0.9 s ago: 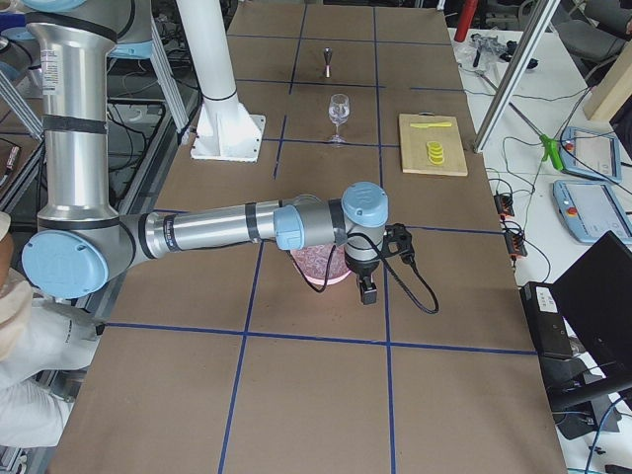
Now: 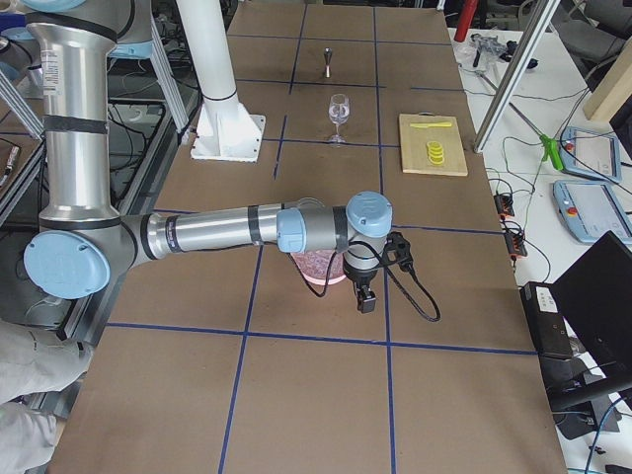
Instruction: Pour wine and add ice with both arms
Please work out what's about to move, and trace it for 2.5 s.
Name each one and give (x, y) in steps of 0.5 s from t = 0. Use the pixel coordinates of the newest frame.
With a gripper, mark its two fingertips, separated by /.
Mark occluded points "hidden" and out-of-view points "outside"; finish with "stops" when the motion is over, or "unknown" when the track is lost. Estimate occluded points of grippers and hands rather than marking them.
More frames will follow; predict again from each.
robot's right gripper: (350, 275)/(361, 307) (351, 278)/(362, 310) (352, 273)/(364, 304) (342, 270)/(353, 301) (340, 271)/(350, 301) (337, 266)/(348, 297)

